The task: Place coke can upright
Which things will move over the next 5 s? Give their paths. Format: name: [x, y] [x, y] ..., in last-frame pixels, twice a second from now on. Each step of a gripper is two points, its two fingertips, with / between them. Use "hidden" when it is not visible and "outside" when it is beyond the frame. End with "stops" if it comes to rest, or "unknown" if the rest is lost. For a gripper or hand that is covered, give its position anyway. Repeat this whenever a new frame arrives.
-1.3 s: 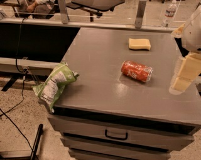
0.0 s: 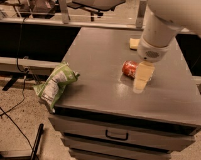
red Coca-Cola can: [137, 71] [137, 71] [137, 72] [138, 71] [139, 67] [140, 64] [145, 62] [151, 62] [153, 62] [154, 62] [154, 65]
robot gripper: [138, 91]/[143, 65] [126, 86]/[130, 63] [122, 82]/[126, 64] [123, 77]/[126, 64] [123, 72]/[127, 60] [124, 68]/[127, 56] [129, 63]/[132, 53] [136, 59]/[137, 50] [140, 59]/[140, 48] [142, 58]/[143, 47] [146, 61]/[146, 48]

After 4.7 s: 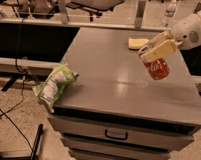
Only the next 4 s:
red Coca-Cola can: [154, 62] [154, 66] [161, 70] [166, 75] [164, 82] [163, 86] [162, 90] [162, 92] [162, 92]
robot gripper: [142, 58]/[143, 47] [148, 62]/[147, 49] [161, 66]/[159, 52] [167, 72]/[164, 56] [165, 81]/[162, 64] [164, 86]/[161, 68] [164, 91]/[159, 72] [167, 98]/[160, 70] [180, 106]/[166, 57]

